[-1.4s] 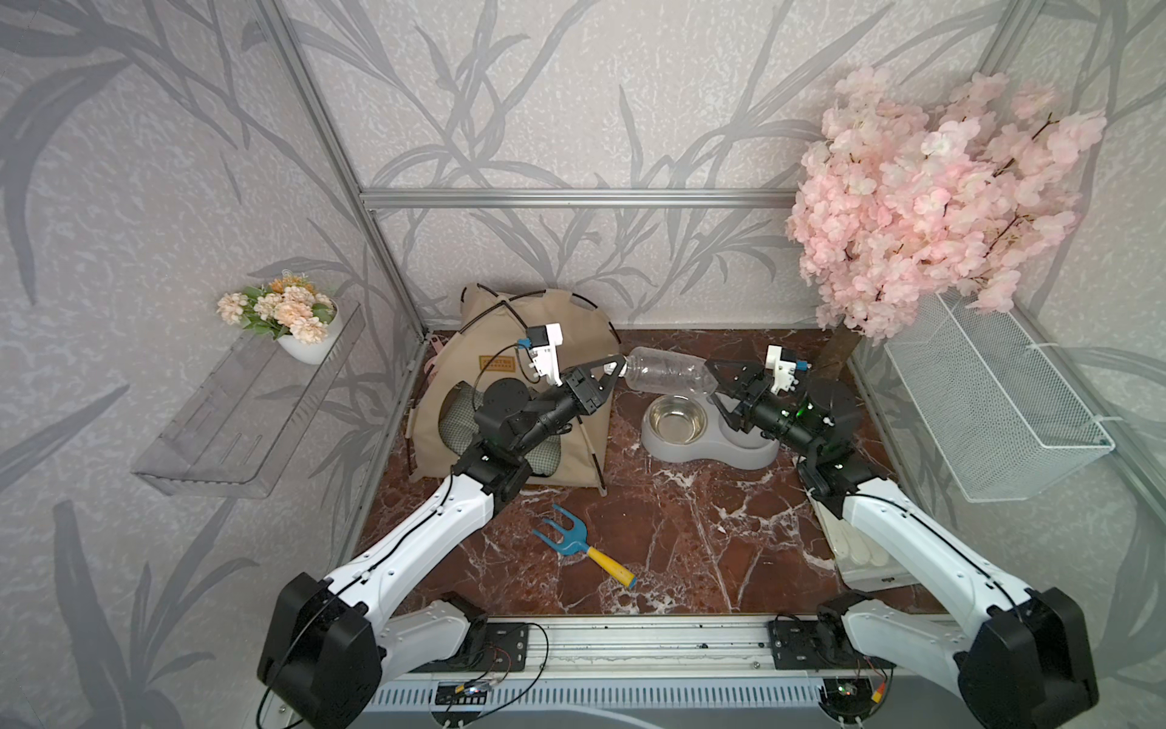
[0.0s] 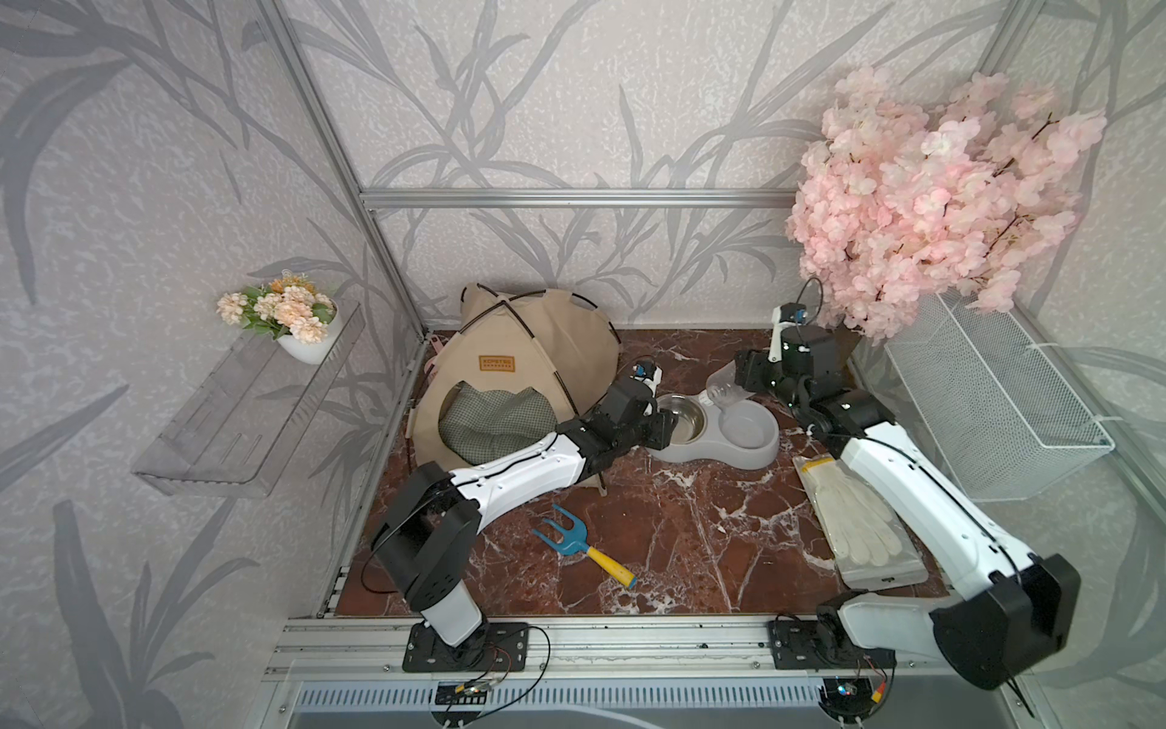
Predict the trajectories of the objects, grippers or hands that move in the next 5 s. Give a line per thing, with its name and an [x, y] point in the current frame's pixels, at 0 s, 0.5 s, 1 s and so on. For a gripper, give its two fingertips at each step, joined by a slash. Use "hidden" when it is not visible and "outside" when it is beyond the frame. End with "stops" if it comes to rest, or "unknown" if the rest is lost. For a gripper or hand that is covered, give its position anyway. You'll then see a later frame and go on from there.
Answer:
robot's left gripper: [652, 413]/[675, 418] [653, 425]/[674, 431] [652, 430]/[673, 436] [649, 447]/[668, 452] [654, 450]/[672, 453] [656, 463]/[674, 467] [656, 463]/[674, 467] [654, 463]/[672, 467] [655, 463]/[673, 467] stops
robot's right gripper: [739, 354]/[772, 358] [715, 354]/[745, 347] [717, 352]/[746, 344] [703, 366]/[730, 354] [700, 370]/[728, 370] [707, 363]/[735, 371] [701, 373]/[743, 375] [710, 371]/[746, 355] [704, 382]/[724, 371] [701, 387]/[726, 382] [697, 375]/[723, 380]

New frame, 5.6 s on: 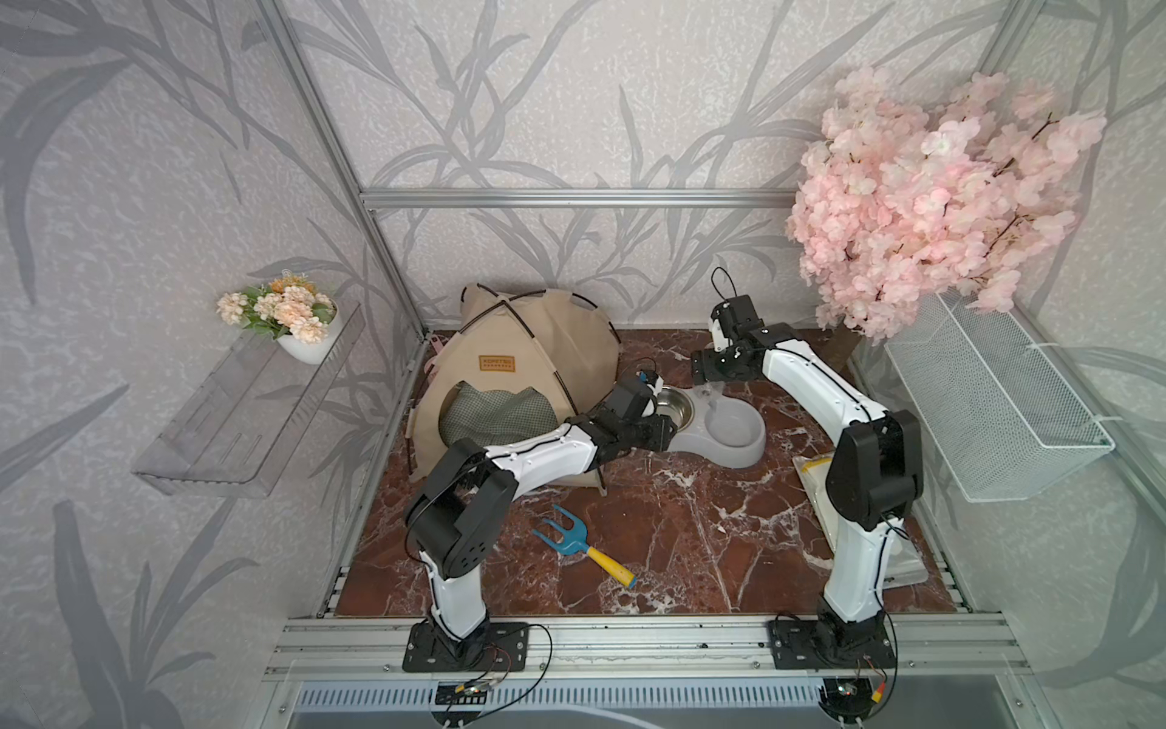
clear plastic bottle: [711, 368] [709, 368] [711, 368] [709, 368] [709, 368] [709, 368] [709, 368] [712, 368] [729, 369] [746, 370] [756, 370]
grey pet feeder with steel bowl: [701, 425] [703, 428] [703, 428] [700, 430] [699, 430] [698, 430] [698, 430] [701, 430] [716, 430] [731, 431] [740, 432]
robot's left gripper: [655, 425]/[674, 429] [642, 419]/[661, 422] [645, 420]/[664, 423] [649, 422]/[666, 424] [658, 423]/[674, 424] [658, 421]/[674, 422] [660, 422]/[676, 422] [633, 418]/[659, 417] [629, 419]/[655, 418] [672, 425]/[699, 424] [628, 399]/[659, 406]
robot's right gripper: [692, 377]/[729, 374] [706, 389]/[747, 379] [693, 367]/[728, 352] [696, 379]/[719, 371] [692, 375]/[716, 376] [692, 367]/[724, 369] [707, 349]/[748, 348] [719, 415]/[755, 421] [718, 424]/[753, 430] [730, 435]/[766, 441] [737, 448]/[774, 448]

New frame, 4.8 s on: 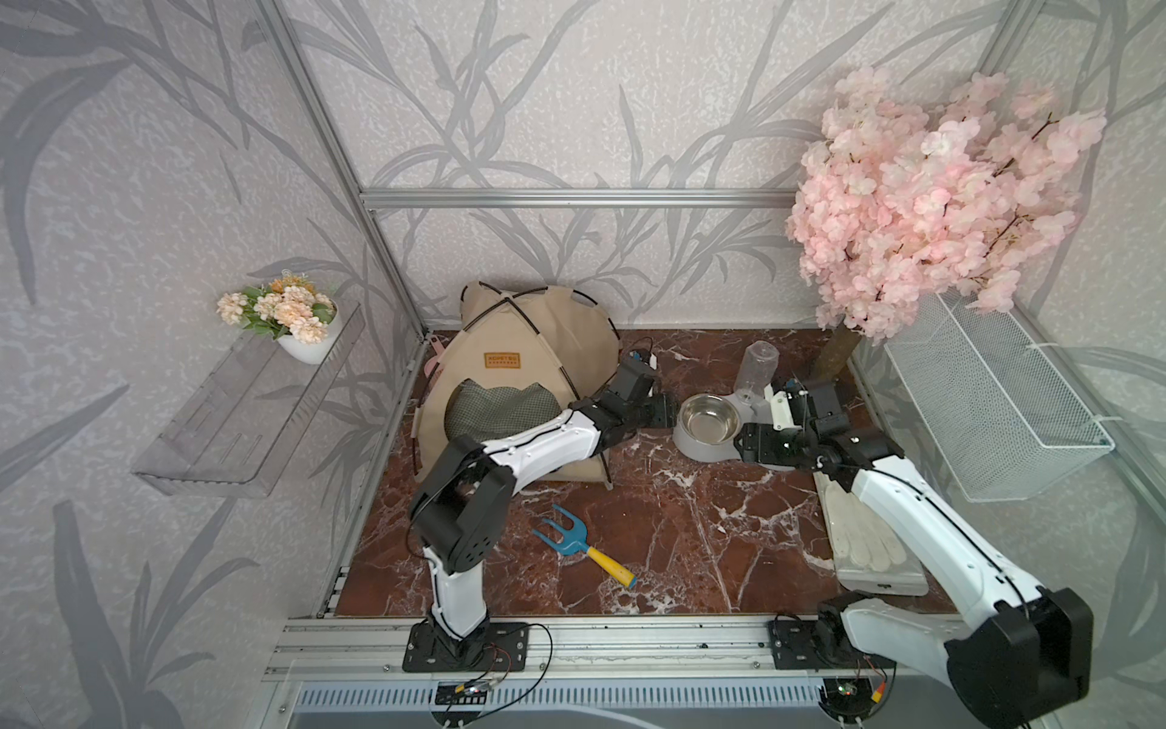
beige pet tent: [519, 385] [501, 383] [483, 381] [465, 379] [466, 379] [468, 383] [469, 383] [471, 384] [472, 385] [486, 378] [499, 371]
robot's left gripper: [652, 406]/[680, 406] [551, 423]/[588, 433] [470, 432]/[510, 428] [480, 422]/[519, 423] [488, 416]/[526, 420] [512, 403]/[547, 412] [572, 384]/[602, 397] [515, 394]/[556, 390] [450, 411]/[494, 395] [520, 391]/[557, 386] [539, 386]/[577, 387]
robot's right gripper: [735, 442]/[771, 446] [765, 430]/[809, 434] [776, 432]/[819, 439] [780, 419]/[823, 426] stops

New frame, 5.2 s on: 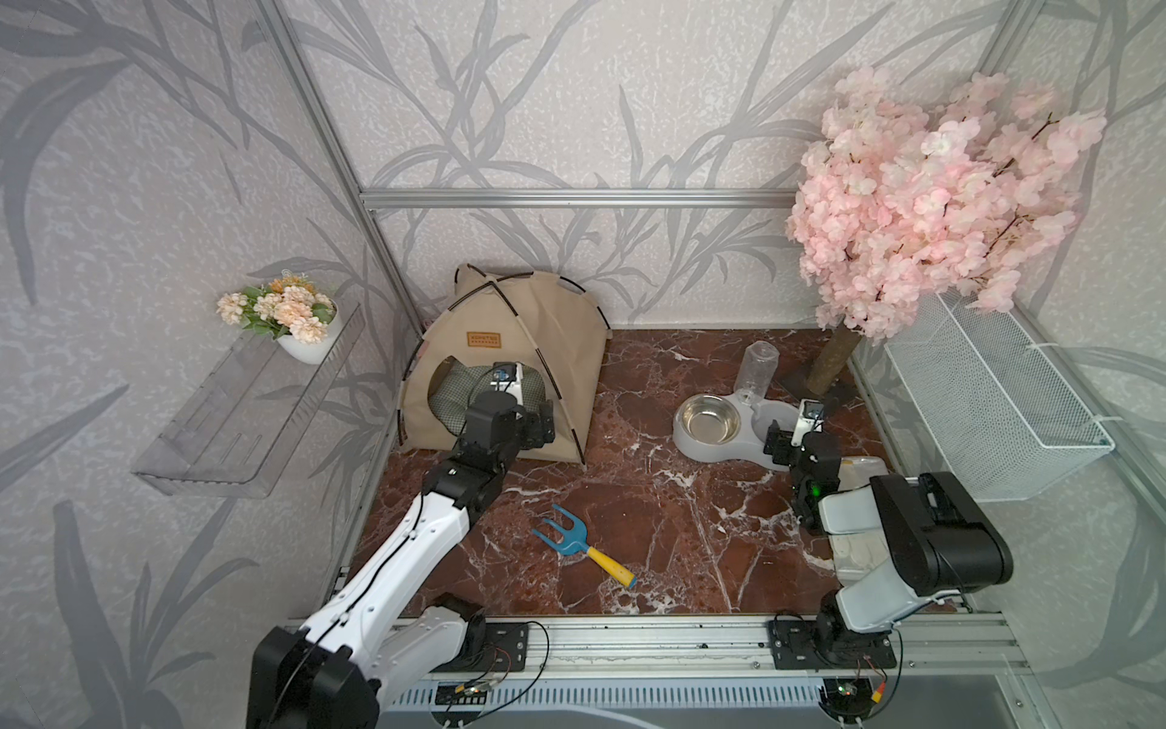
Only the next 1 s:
robot's left gripper: [508, 403]/[549, 404] [462, 431]/[503, 428] [460, 426]/[501, 422]

